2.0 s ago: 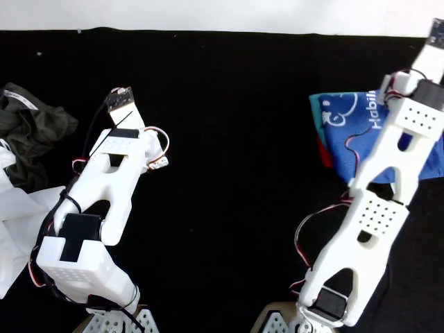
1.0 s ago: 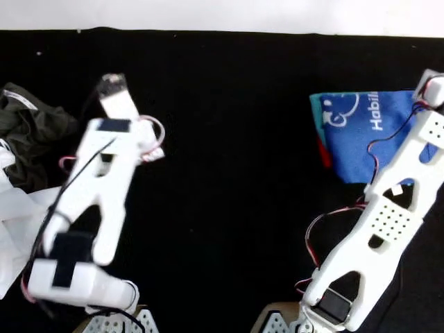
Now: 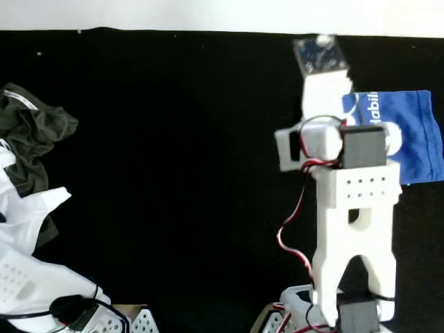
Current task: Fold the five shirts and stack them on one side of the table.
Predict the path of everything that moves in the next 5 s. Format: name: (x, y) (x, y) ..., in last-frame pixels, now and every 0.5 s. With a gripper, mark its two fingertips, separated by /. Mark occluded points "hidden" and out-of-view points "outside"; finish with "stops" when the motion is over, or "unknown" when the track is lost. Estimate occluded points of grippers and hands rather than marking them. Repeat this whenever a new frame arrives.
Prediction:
white printed shirt: (12, 221) (14, 219) (14, 219) (14, 219) (22, 213) (35, 202) (49, 191) (170, 165) (207, 168) (177, 187) (174, 188)
left gripper: (7, 221)/(0, 232) (18, 228)/(12, 231) (6, 244)/(1, 248) (9, 236)/(4, 240) (26, 213)/(21, 217) (59, 189)/(54, 192) (92, 165)/(86, 166) (178, 118)/(172, 119) (175, 112)/(169, 114) (94, 200)/(88, 201) (91, 203)/(85, 205)
right gripper: (295, 153)/(316, 153) (291, 179)/(312, 176) (290, 182)/(311, 179) (289, 207)/(310, 203) (287, 211)/(308, 206) (287, 210)/(308, 206) (287, 210)/(307, 205) (312, 196)/(332, 196) (319, 193)/(339, 194) (289, 191)/(309, 189) (232, 210)/(249, 203)

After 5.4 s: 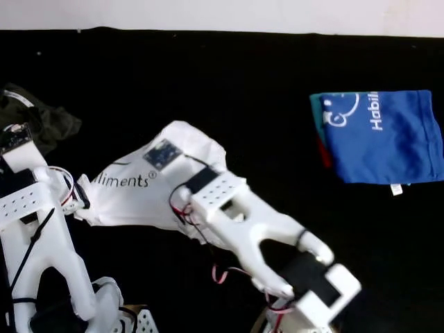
white printed shirt: (172, 189) (173, 185) (187, 168) (206, 166) (216, 169) (215, 170) (214, 171) (214, 173) (214, 172) (215, 166) (213, 156)
left gripper: (88, 206)/(83, 208) (88, 207)/(78, 211) (91, 207)/(71, 213) (125, 210)/(104, 211) (169, 222)/(148, 217) (172, 218)/(155, 212) (162, 221)/(153, 218) (177, 241)/(159, 235) (173, 239)/(163, 235) (169, 189)/(163, 187) (166, 117)/(161, 117)
right gripper: (186, 226)/(201, 214) (202, 191)/(209, 187) (230, 152)/(236, 149) (240, 137)/(246, 135) (260, 126)/(269, 125) (284, 133)/(304, 132) (287, 146)/(307, 145) (287, 148)/(307, 147) (289, 150)/(308, 148) (287, 166)/(306, 164) (262, 200)/(281, 194)

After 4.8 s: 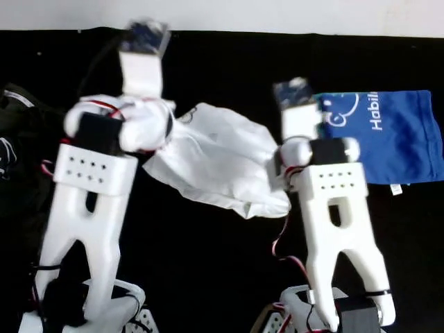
white printed shirt: (214, 159) (212, 153) (214, 149) (226, 131) (244, 128) (229, 156) (198, 189) (188, 204) (192, 206) (197, 207) (191, 203)
left gripper: (166, 135)/(161, 135) (166, 90)/(161, 90) (173, 85)/(168, 85) (165, 86)/(159, 87) (139, 96)/(135, 99) (131, 126)/(126, 129) (108, 188)/(102, 189) (114, 205)/(93, 207) (134, 216)/(108, 216) (156, 230)/(129, 225) (122, 176)/(116, 175)
right gripper: (277, 184)/(297, 180) (239, 224)/(257, 214) (257, 196)/(264, 193) (288, 144)/(294, 141) (314, 108)/(320, 105) (285, 140)/(291, 137) (243, 210)/(250, 206) (231, 239)/(238, 234) (240, 232)/(246, 227) (251, 219)/(257, 215) (253, 221)/(260, 217)

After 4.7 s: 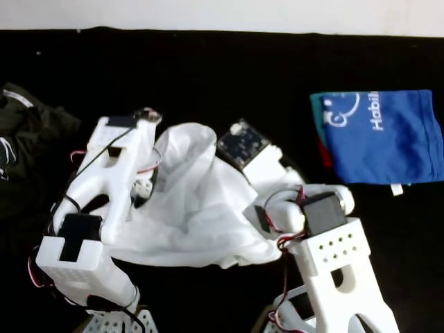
white printed shirt: (197, 207) (187, 201) (184, 203) (184, 203) (184, 203) (185, 204) (185, 204) (185, 205) (189, 194) (196, 175) (210, 141)
left gripper: (140, 207)/(134, 205) (110, 155)/(104, 155) (104, 191)/(86, 193) (108, 204)/(85, 205) (104, 196)/(96, 196) (100, 193)/(93, 194) (95, 190)/(89, 191) (94, 191)/(88, 192) (96, 187)/(89, 188) (98, 179)/(92, 180) (115, 165)/(109, 165)
right gripper: (250, 218)/(257, 214) (255, 223)/(262, 219) (255, 229)/(262, 225) (255, 229)/(262, 225) (254, 230)/(261, 225) (245, 237)/(256, 228) (236, 243)/(251, 231) (239, 247)/(253, 236) (255, 224)/(265, 217) (277, 184)/(284, 181) (280, 139)/(286, 137)

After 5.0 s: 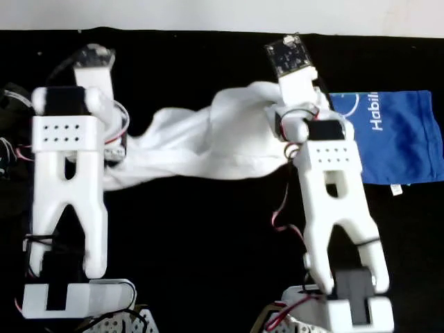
white printed shirt: (210, 141) (211, 156) (207, 166) (200, 173) (199, 175) (198, 171) (197, 172) (196, 173) (199, 175) (203, 177) (206, 180)
left gripper: (115, 165)/(109, 165) (123, 201)/(117, 200) (128, 215)/(113, 215) (147, 195)/(121, 194) (155, 172)/(131, 172) (126, 161)/(106, 166) (120, 174)/(99, 177) (119, 192)/(98, 193) (128, 224)/(106, 225) (127, 224)/(106, 227) (124, 223)/(109, 227)
right gripper: (280, 139)/(286, 137) (281, 145)/(288, 142) (255, 168)/(271, 161) (243, 195)/(261, 186) (256, 209)/(272, 202) (272, 198)/(280, 195) (263, 199)/(274, 194) (248, 202)/(265, 195) (270, 229)/(277, 225) (278, 232)/(289, 228) (281, 225)/(299, 221)

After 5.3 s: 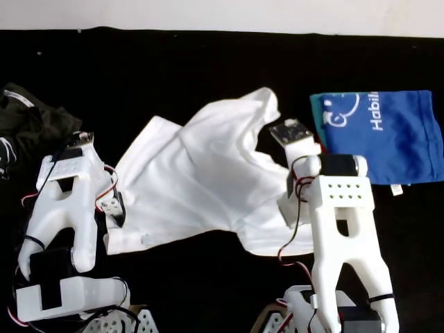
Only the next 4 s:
white printed shirt: (206, 180) (194, 182) (189, 183) (189, 183) (189, 182) (193, 176) (198, 171) (199, 172) (201, 174)
left gripper: (120, 226)/(113, 227) (78, 194)/(71, 196) (69, 205)/(62, 207) (84, 224)/(64, 232) (86, 224)/(66, 231) (87, 223)/(68, 230) (86, 216)/(66, 224) (102, 211)/(80, 216) (118, 245)/(95, 249)
right gripper: (289, 224)/(307, 222) (289, 223)/(307, 221) (287, 223)/(305, 221) (255, 223)/(273, 215) (250, 218)/(260, 214) (264, 199)/(271, 197) (287, 179)/(294, 178) (288, 181)/(304, 180) (285, 218)/(303, 216)

